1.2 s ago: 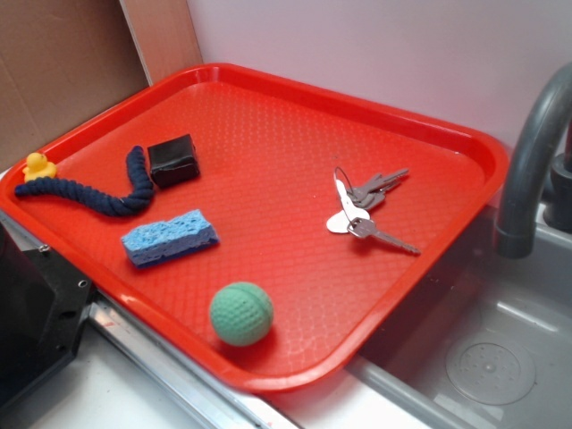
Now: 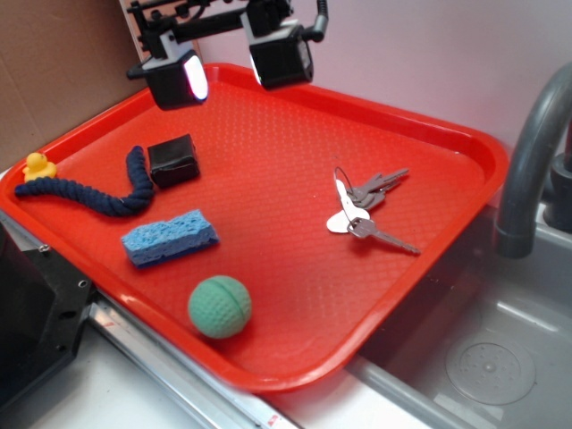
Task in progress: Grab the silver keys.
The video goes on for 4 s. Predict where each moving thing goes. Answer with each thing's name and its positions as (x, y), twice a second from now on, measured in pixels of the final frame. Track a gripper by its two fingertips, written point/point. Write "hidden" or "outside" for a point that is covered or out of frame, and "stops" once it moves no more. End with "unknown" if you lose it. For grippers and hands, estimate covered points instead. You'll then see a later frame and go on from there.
silver keys: (365, 209) (365, 209) (363, 210) (361, 211) (359, 213) (359, 213) (359, 213) (310, 155) (230, 76)
robot's right gripper: (212, 104)/(294, 85) (214, 106)/(297, 87) (327, 153)/(407, 150) (310, 196)/(388, 205) (283, 189)/(362, 197) (302, 203)/(379, 215) (324, 207)/(372, 214) (314, 160)/(333, 167) (222, 22)/(238, 29)

